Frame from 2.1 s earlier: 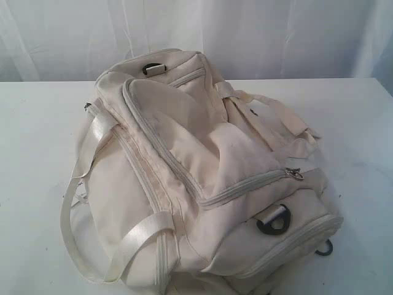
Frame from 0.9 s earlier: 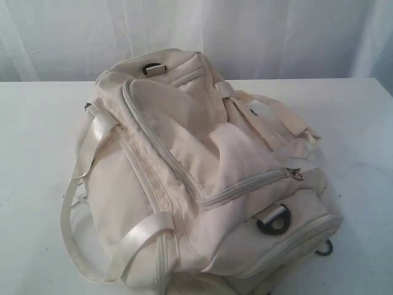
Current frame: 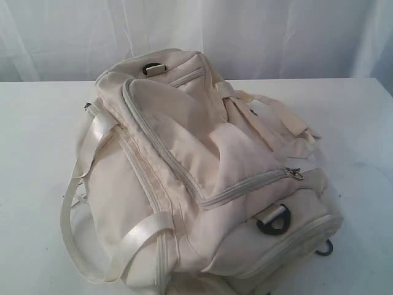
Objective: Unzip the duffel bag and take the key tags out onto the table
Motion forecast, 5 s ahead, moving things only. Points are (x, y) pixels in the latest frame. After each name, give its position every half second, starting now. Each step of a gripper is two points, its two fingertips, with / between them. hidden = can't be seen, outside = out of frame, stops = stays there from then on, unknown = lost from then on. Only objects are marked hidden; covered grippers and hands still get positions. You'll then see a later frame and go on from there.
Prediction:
robot's left gripper: outside outside (30, 175)/(32, 176) (49, 184)/(51, 186) (49, 185)/(51, 186) (62, 175)/(64, 176) (143, 71)/(144, 71) (272, 129)/(274, 130) (270, 136)/(309, 155) (277, 133)/(310, 143) (294, 139)/(301, 142)
robot's right gripper: outside (296, 118)/(296, 118) (258, 128)/(281, 138) (273, 137)/(305, 154) (272, 157)/(278, 161) (283, 127)/(284, 127) (272, 115)/(272, 115) (270, 115)/(270, 116) (269, 115)/(269, 115) stops

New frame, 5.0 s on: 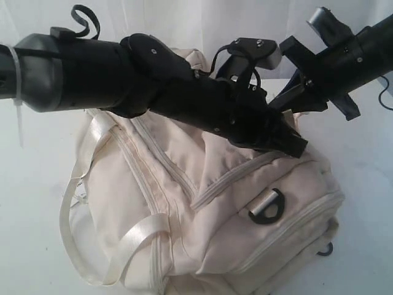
robot's left gripper: (294, 139)/(301, 142) (295, 137)/(302, 140) (284, 160)/(290, 163) (260, 185)/(266, 190) (222, 218)/(227, 223) (205, 216)/(207, 220) (213, 208)/(216, 212) (226, 187)/(230, 191) (227, 185)/(231, 188) stops
robot's right gripper: (267, 113)/(268, 113) (267, 113)/(267, 114) (266, 114)/(267, 115) (266, 114)/(267, 115) (266, 114)/(266, 114) (268, 116)/(269, 116) (263, 94)/(285, 102) (290, 52)/(311, 51) (263, 196)/(265, 150) (255, 203)/(257, 164) (250, 183)/(250, 180)

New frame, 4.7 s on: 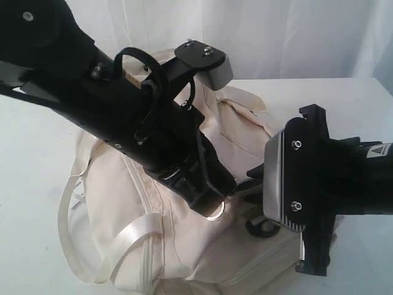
robot's left gripper: (227, 185)/(231, 188) (228, 185)/(232, 188) (224, 196)/(227, 199) (203, 216)/(205, 218) (186, 187)/(221, 215) (191, 198)/(228, 222) (199, 204)/(221, 219) (195, 198)/(217, 213) (171, 205)/(191, 224) (131, 182)/(150, 201) (109, 172)/(129, 191)
robot's right gripper: (249, 201)/(251, 174) (256, 185)/(256, 182) (269, 184)/(270, 181) (270, 180)/(271, 178) (270, 180)/(271, 178) (271, 180)/(271, 178) (271, 180)/(271, 178) (271, 180)/(271, 178) (270, 181)/(271, 179) (270, 181)/(271, 179) (266, 179)/(271, 170)

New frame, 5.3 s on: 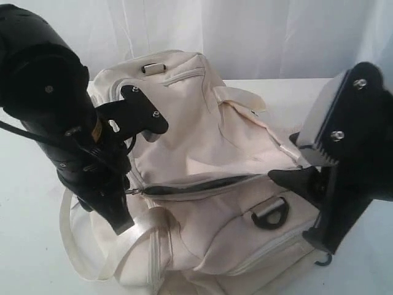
cream duffel bag: (196, 179) (197, 179) (197, 179) (199, 181) (201, 184) (205, 188) (218, 202) stops
robot's left gripper: (103, 183)/(120, 205) (117, 176)/(133, 199) (116, 170)/(132, 193) (114, 169)/(129, 193) (116, 173)/(133, 195) (108, 163)/(126, 186) (71, 155)/(73, 158) (143, 195)/(145, 198) (179, 193)/(190, 210) (212, 198)/(228, 231) (229, 205)/(237, 244)
robot's right gripper: (270, 180)/(291, 144) (248, 215)/(262, 168) (199, 221)/(208, 174) (204, 237)/(204, 234) (231, 249)/(231, 246) (245, 246)/(246, 243) (301, 281)/(301, 279) (291, 272)/(292, 270) (286, 265)/(289, 257) (278, 277)/(297, 239) (277, 277)/(298, 240)

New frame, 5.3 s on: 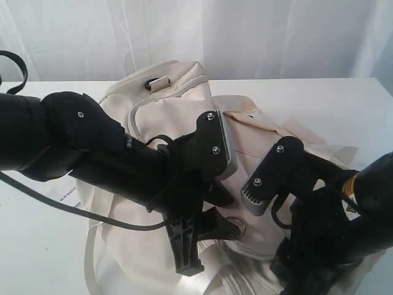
robot's left gripper: (229, 200)/(240, 235) (231, 217)/(240, 252) (228, 215)/(240, 265) (230, 226)/(231, 233) (231, 209)/(232, 217) (234, 204)/(236, 212) (237, 202)/(239, 210) (238, 190)/(244, 211) (223, 167)/(244, 208) (200, 199)/(222, 237) (204, 202)/(228, 237)
robot's right gripper: (275, 276)/(297, 239) (275, 276)/(297, 239) (275, 276)/(297, 239) (275, 275)/(296, 239) (283, 263)/(290, 251) stops

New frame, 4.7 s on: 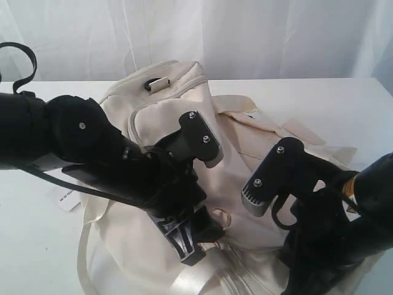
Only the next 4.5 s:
robot's left gripper: (202, 201)/(225, 237) (205, 208)/(226, 239) (208, 212)/(223, 234) (201, 187)/(215, 212) (166, 163)/(179, 184) (128, 142)/(141, 159) (127, 145)/(129, 147) (127, 154)/(129, 156) (134, 159)/(135, 161) (171, 149)/(179, 164)
robot's right gripper: (284, 264)/(292, 251) (285, 264)/(292, 251) (284, 264)/(292, 251) (292, 260)/(297, 253) (304, 249)/(306, 246) (321, 239)/(324, 237) (318, 223)/(341, 201) (242, 192)/(265, 154) (219, 239)/(234, 203) (201, 260)/(231, 222)

